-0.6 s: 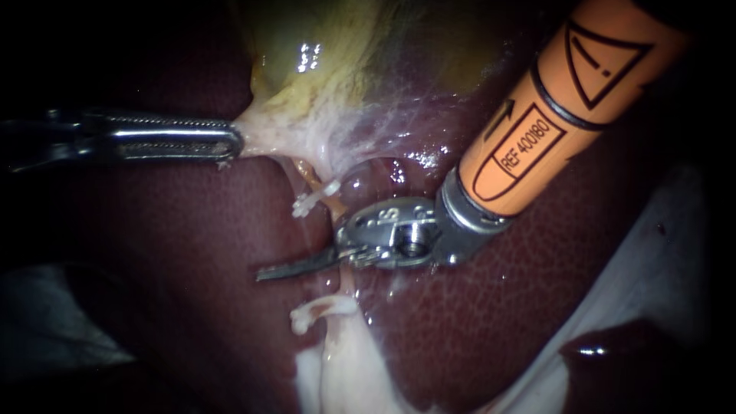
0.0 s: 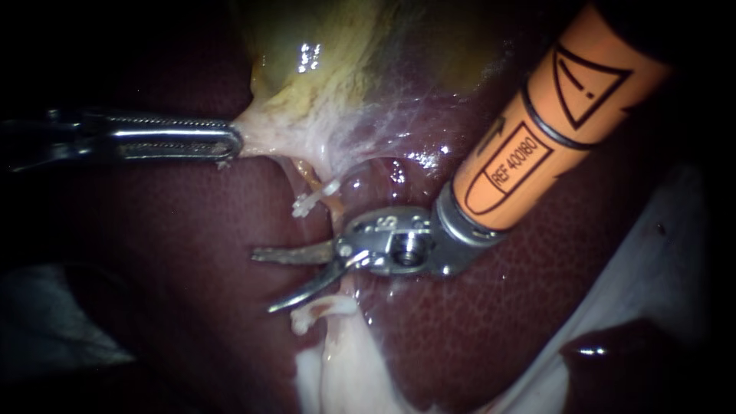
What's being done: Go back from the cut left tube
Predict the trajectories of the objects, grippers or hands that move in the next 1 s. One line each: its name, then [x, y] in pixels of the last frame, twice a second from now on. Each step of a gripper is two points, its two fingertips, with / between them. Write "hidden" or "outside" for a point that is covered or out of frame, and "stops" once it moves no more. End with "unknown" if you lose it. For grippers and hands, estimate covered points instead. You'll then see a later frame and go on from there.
right gripper (curved scissors): [251, 254]/[268, 310] [386, 229]/[395, 294] [454, 203]/[457, 274]

